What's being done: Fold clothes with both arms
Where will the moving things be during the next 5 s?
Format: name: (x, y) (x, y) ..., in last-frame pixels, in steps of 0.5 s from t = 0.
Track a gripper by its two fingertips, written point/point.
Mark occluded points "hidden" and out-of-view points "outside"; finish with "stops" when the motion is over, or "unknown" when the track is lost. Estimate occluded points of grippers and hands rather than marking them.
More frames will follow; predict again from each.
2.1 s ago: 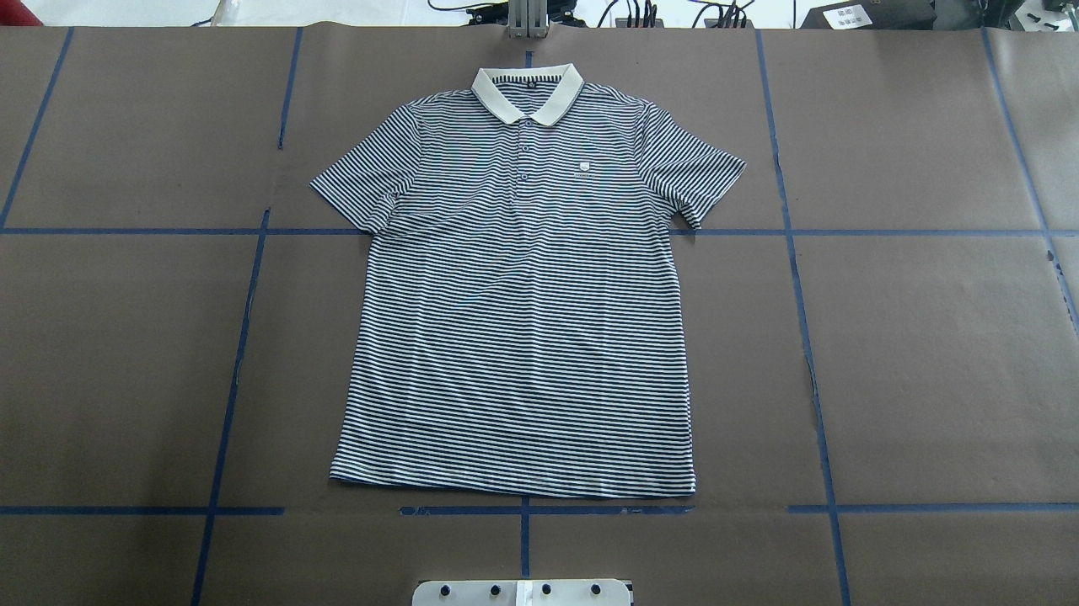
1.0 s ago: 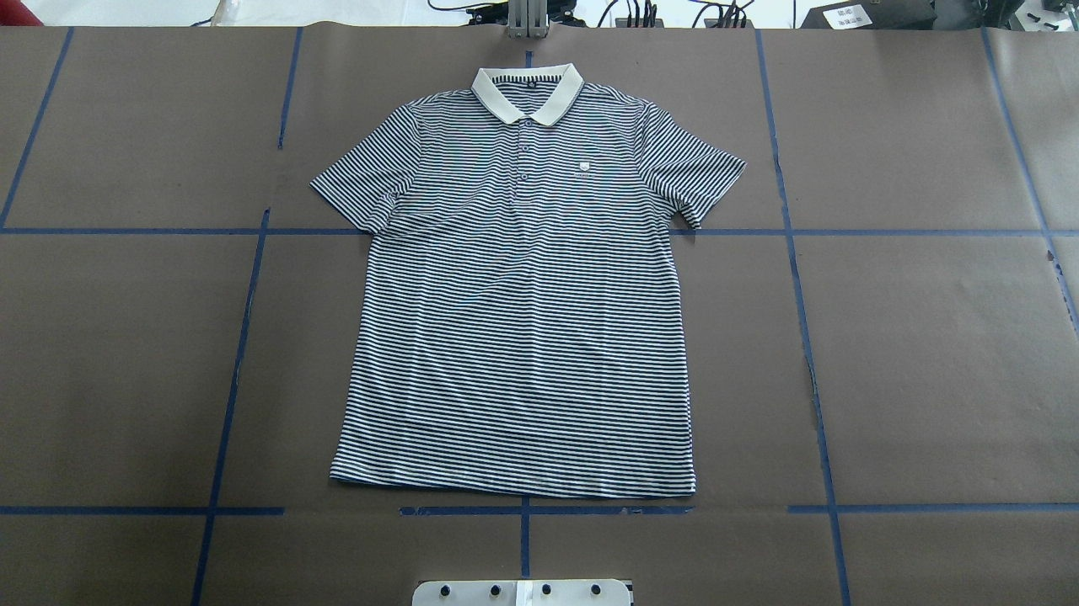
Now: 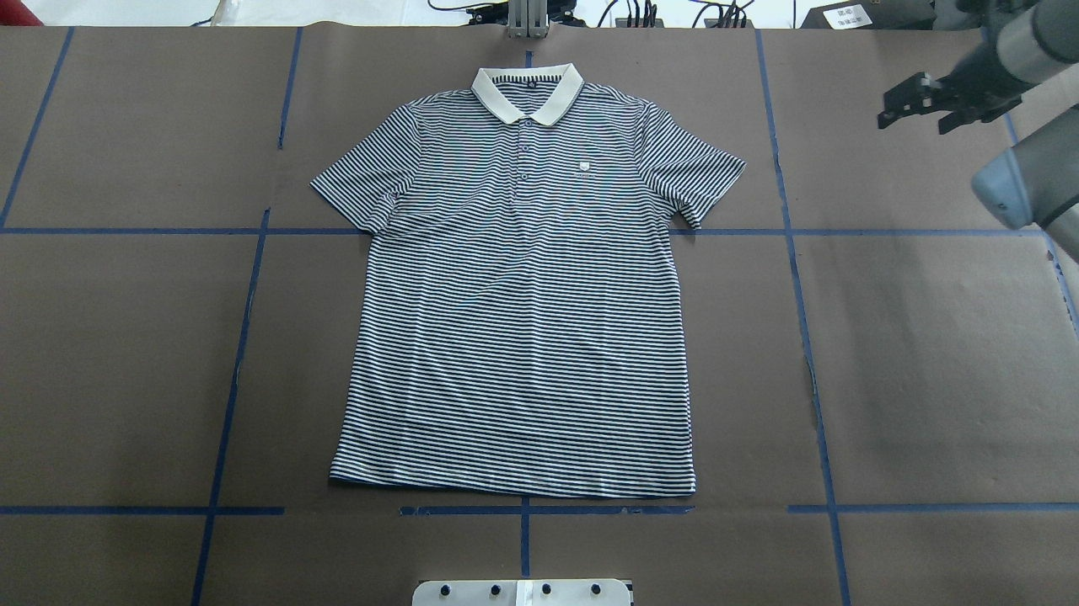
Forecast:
robot's left gripper: outside outside/(15, 139) outside/(17, 139) outside/(18, 138) outside/(20, 134) outside/(23, 131) outside/(25, 127) outside/(26, 126) outside/(30, 123) stops
robot's right gripper: (874, 125)/(930, 130) (759, 137)/(815, 144) (717, 143)/(772, 144) (714, 157)/(768, 154) (719, 167)/(768, 164) (732, 169)/(749, 167) (728, 158)/(729, 158) (687, 140)/(687, 140) (631, 130)/(632, 130) (600, 131)/(601, 130) (567, 141)/(595, 137)

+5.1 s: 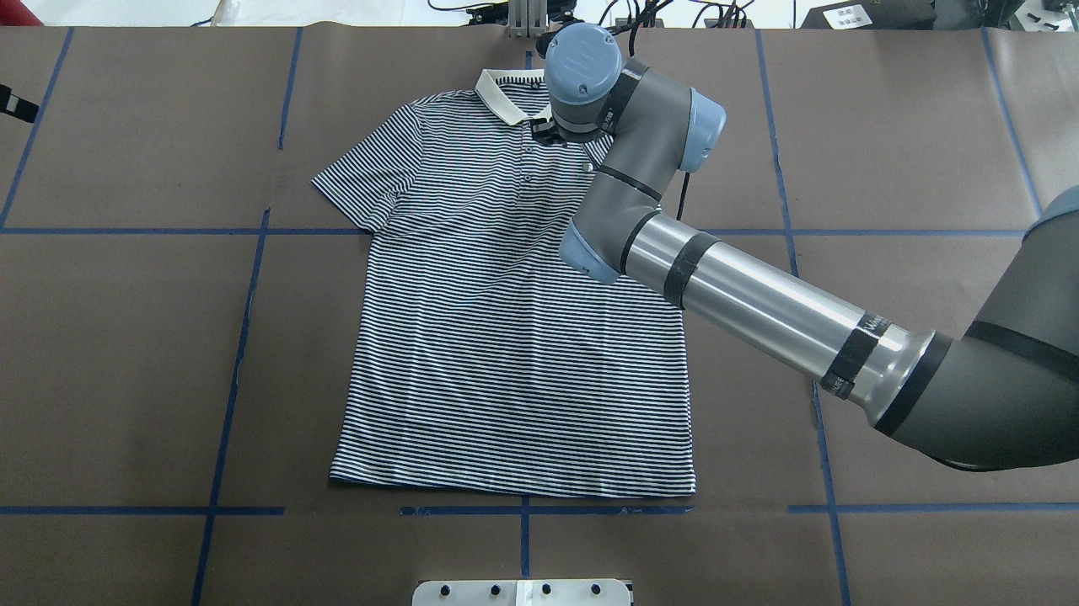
robot's left gripper: outside/(33, 117) outside/(34, 114) outside/(35, 114) outside/(34, 115) outside/(38, 112) outside/(49, 97) (104, 73)/(162, 81) (253, 119)/(311, 118) (291, 158)/(348, 156) (297, 176)/(352, 174) (303, 182)/(350, 181)
robot's right gripper: (565, 141)/(593, 137) (554, 125)/(599, 119) (607, 123)/(663, 121) (603, 153)/(659, 153) (580, 187)/(635, 186) (527, 210)/(583, 214) (553, 173)/(615, 183) (678, 139)/(745, 148) (715, 141)/(784, 146) stops

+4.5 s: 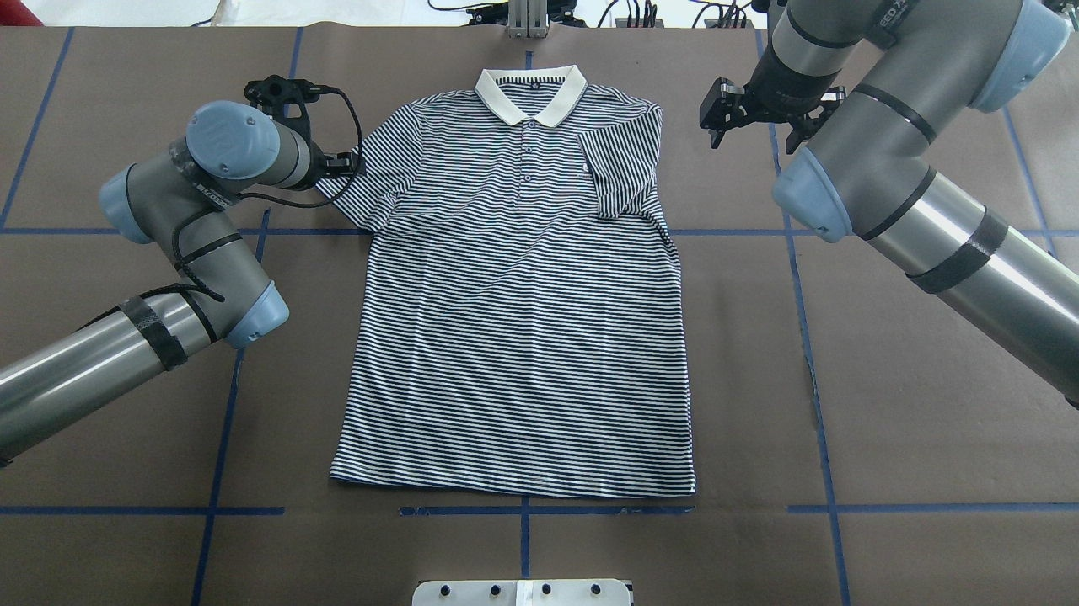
robot's left gripper: (297, 175)/(352, 173) (301, 182)/(351, 181) (321, 180)/(345, 179) (358, 162)/(359, 161) (448, 152)/(449, 152) (481, 159)/(483, 159) (473, 167)/(509, 158) (409, 194)/(468, 193) (363, 214)/(425, 218) (351, 220)/(412, 226) (351, 220)/(412, 226)
robot's right gripper: (715, 144)/(784, 149) (714, 146)/(782, 151) (714, 147)/(782, 152) (716, 150)/(783, 155) (716, 152)/(784, 157) (713, 157)/(781, 161) (708, 174)/(773, 181) (705, 275)/(765, 291) (673, 414)/(738, 437) (660, 480)/(725, 500) (661, 483)/(726, 503)

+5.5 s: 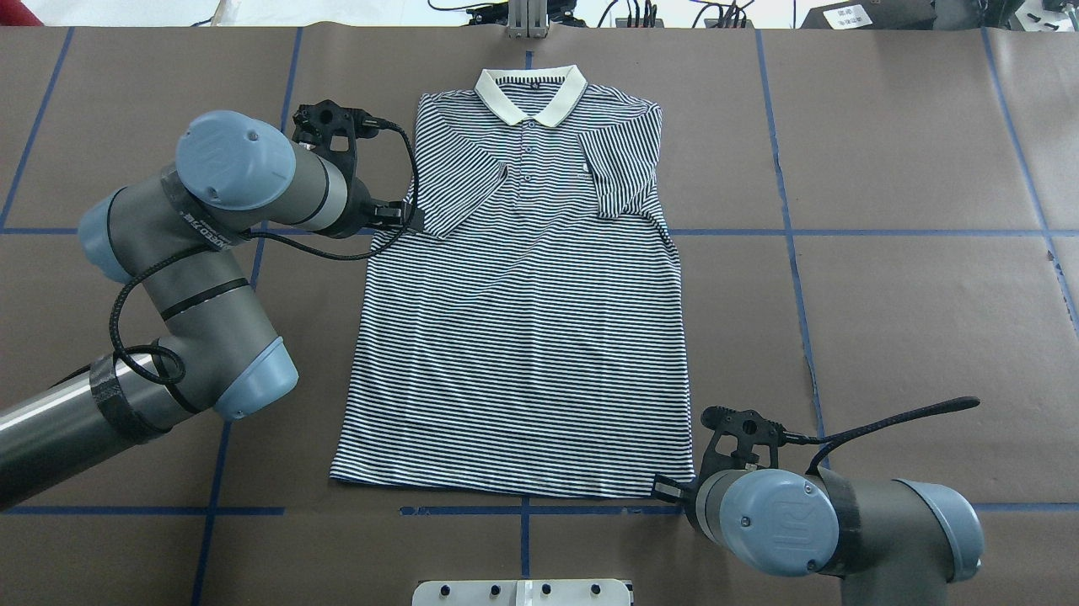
striped polo shirt: (523, 298) (523, 298) (523, 298) (523, 298) (523, 298) (523, 298) (523, 298) (523, 301) (527, 317) (530, 333) (535, 355)
robot's left gripper: (351, 220)/(412, 226) (354, 219)/(415, 226) (316, 277)/(378, 273) (303, 415)/(368, 396) (319, 495)/(384, 474) (316, 484)/(378, 463) (313, 476)/(371, 456) (341, 470)/(350, 467) (351, 468)/(352, 467) (358, 482)/(360, 481) (360, 540)/(362, 540)
robot's right gripper: (679, 493)/(705, 501) (692, 491)/(692, 491) (686, 478)/(686, 478) (683, 471)/(684, 471) (683, 469)/(683, 469) (683, 468)/(683, 468) (683, 468)/(684, 469) (684, 468)/(684, 468) (685, 464)/(686, 464) (709, 506)/(710, 506) (745, 586)/(745, 586)

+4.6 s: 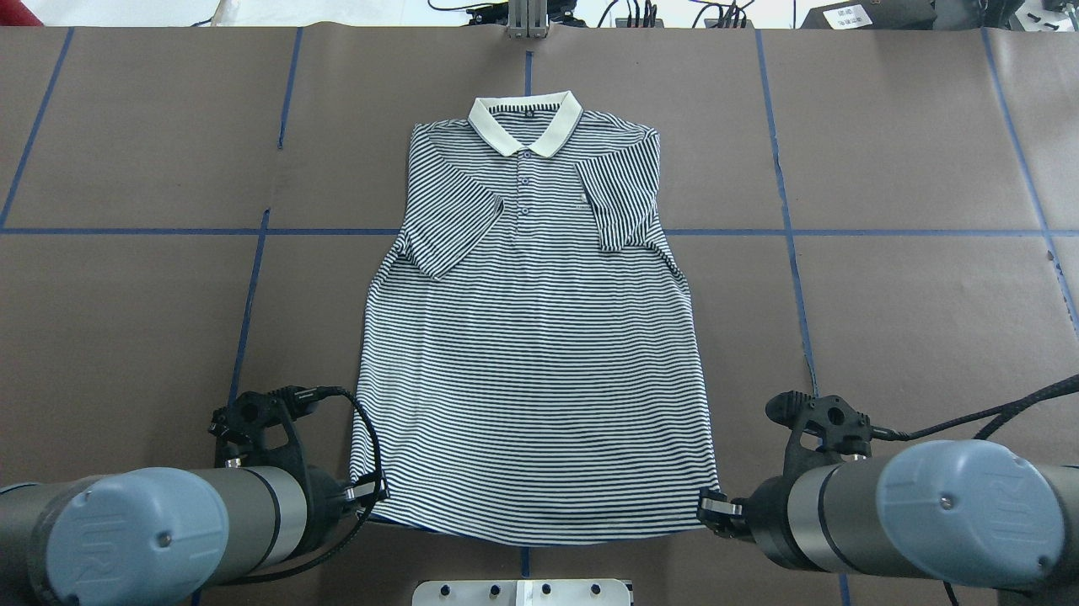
striped polo shirt: (531, 337) (536, 360) (539, 333) (539, 274) (536, 257) stops
robot's left gripper: (362, 495)/(365, 494) (359, 544)/(362, 543) (385, 417)/(387, 417) (372, 260)/(374, 259) (381, 195)/(383, 194) (376, 165)/(378, 165) (383, 158)/(384, 158) (377, 155)/(410, 146) (371, 163)/(428, 147) stops
robot's right gripper: (719, 527)/(720, 527) (745, 576)/(746, 576) (736, 385)/(736, 385) (717, 227)/(718, 227) (695, 158)/(696, 158) (689, 147)/(689, 147) (683, 146)/(684, 146) (669, 145)/(691, 153) (666, 196)/(723, 216) (667, 295)/(725, 311) (669, 318)/(718, 331)

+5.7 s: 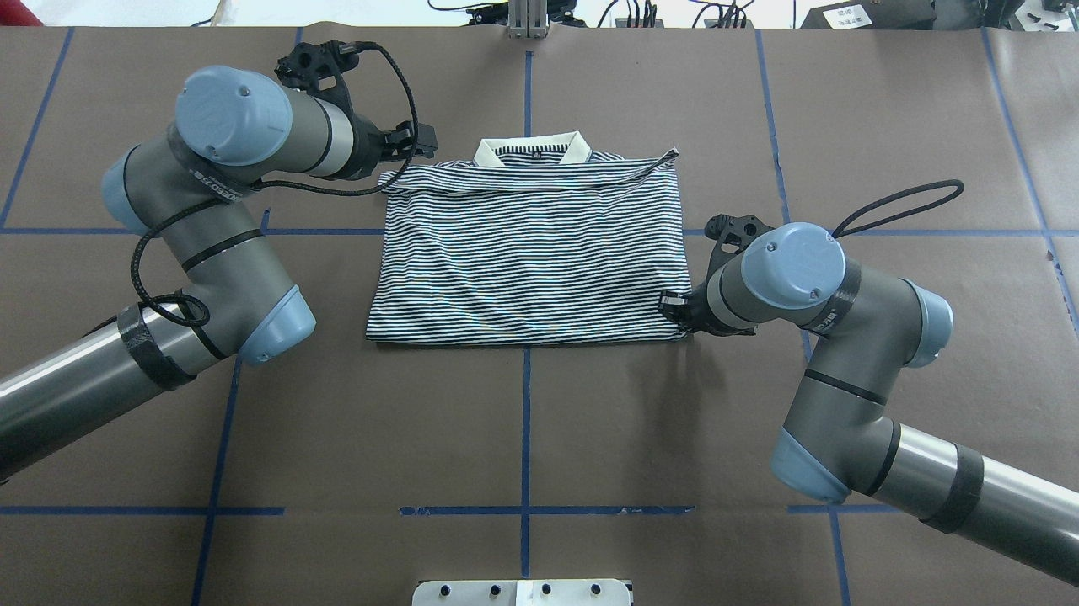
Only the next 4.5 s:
striped polo shirt: (533, 249) (562, 269) (609, 330) (651, 398) stops
robot's left gripper: (371, 167)/(428, 151) (374, 166)/(432, 150) (384, 170)/(443, 154) (407, 205)/(468, 191) (422, 320)/(480, 297) (422, 371)/(477, 340) (429, 378)/(479, 350) (438, 394)/(487, 368) (465, 384)/(471, 381) (460, 360)/(461, 359)
robot's right gripper: (681, 323)/(692, 326) (701, 321)/(702, 322) (758, 450)/(760, 451) (746, 556)/(757, 559) (703, 469)/(762, 492) (684, 423)/(750, 453) stops

